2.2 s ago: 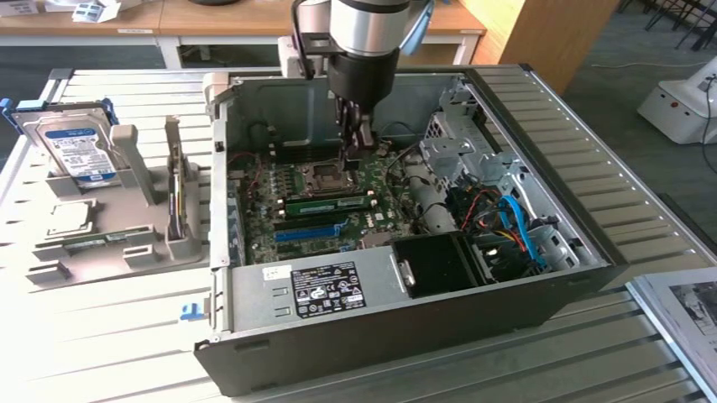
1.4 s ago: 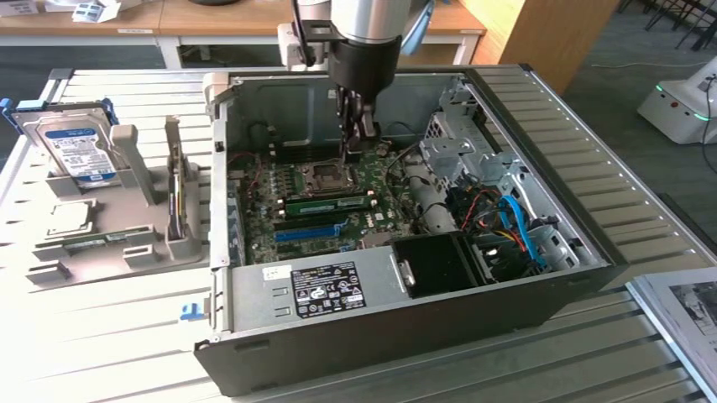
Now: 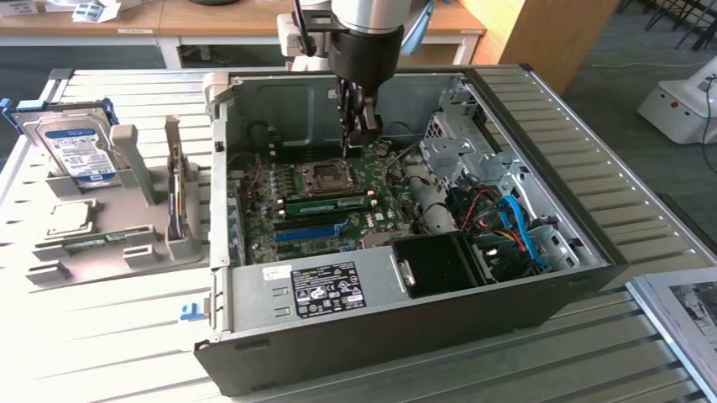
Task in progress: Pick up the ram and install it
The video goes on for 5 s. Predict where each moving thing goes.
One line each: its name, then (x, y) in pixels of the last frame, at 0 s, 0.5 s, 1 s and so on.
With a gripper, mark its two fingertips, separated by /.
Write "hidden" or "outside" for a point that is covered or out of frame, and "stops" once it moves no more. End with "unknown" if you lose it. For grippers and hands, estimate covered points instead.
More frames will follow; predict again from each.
black robot gripper: (345, 157)/(343, 151) (345, 156)/(343, 151) (345, 156)/(343, 151) (345, 156)/(343, 151) (345, 156)/(343, 151) (346, 155)/(343, 151) (347, 154)/(345, 150) (356, 154)/(353, 149) stops

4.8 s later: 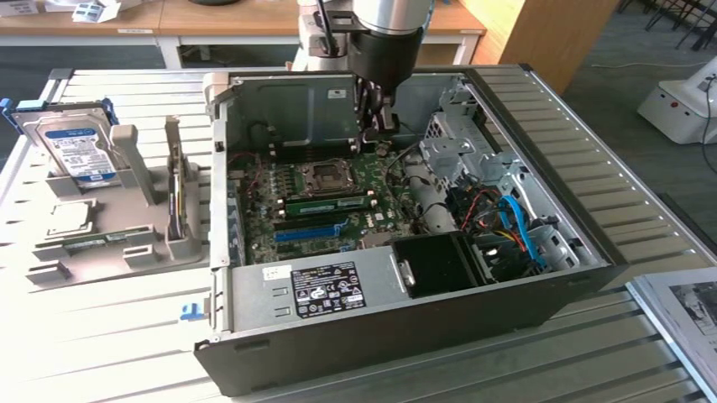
black robot gripper: (361, 153)/(358, 149) (363, 153)/(361, 149) (366, 153)/(364, 149) (369, 153)/(367, 149) (370, 154)/(367, 150) (370, 157)/(367, 152) (369, 160)/(367, 155) (368, 162)/(366, 158) (367, 166)/(365, 161) stops

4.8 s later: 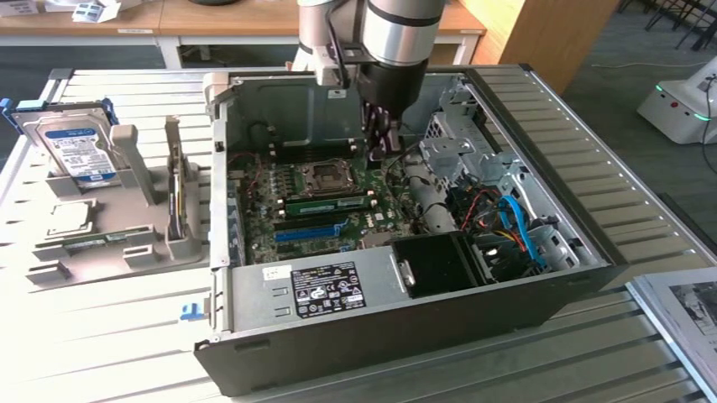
black robot gripper: (367, 170)/(365, 166) (367, 173)/(365, 168) (367, 176)/(364, 171) (366, 179)/(364, 174) (366, 181)/(364, 177) (366, 184)/(364, 180) (366, 187)/(364, 182) stops

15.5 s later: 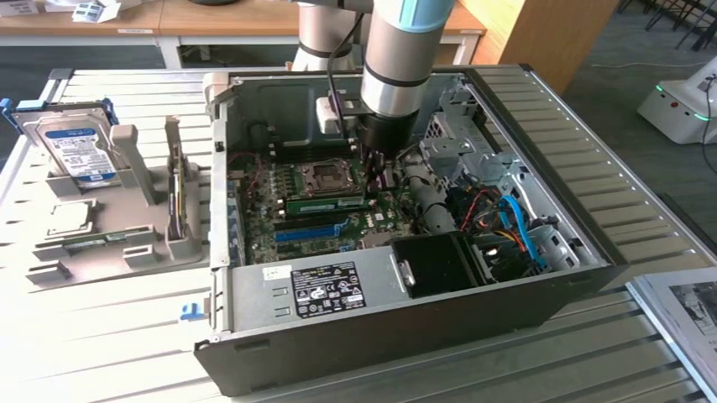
black robot gripper: (367, 199)/(365, 195) (367, 199)/(365, 195) (367, 198)/(365, 194) (367, 196)/(365, 191) (369, 193)/(366, 188) (369, 191)/(366, 186) (369, 190)/(366, 185) (369, 189)/(366, 185) (362, 190)/(360, 185) (355, 191)/(353, 186) (349, 191)/(346, 187)

